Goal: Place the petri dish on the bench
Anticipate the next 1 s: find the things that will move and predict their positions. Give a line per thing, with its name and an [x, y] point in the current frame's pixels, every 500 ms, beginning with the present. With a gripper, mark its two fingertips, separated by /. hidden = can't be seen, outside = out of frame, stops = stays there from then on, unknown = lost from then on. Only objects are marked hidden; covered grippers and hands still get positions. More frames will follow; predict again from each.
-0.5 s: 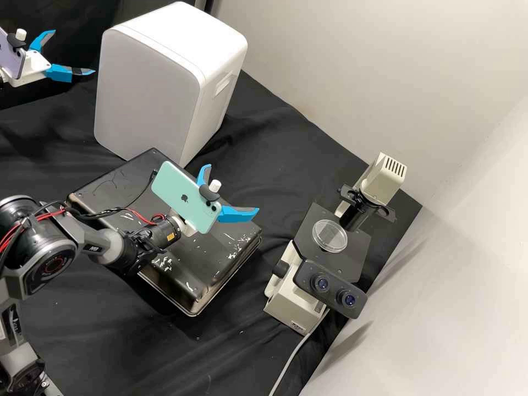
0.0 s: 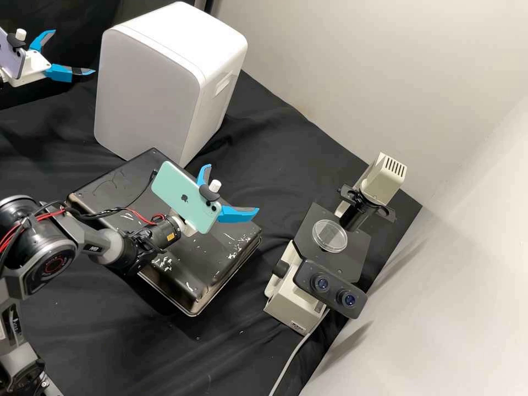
left gripper: [55, 31]/[95, 72] [69, 44]/[97, 87] [64, 90]/[67, 146]

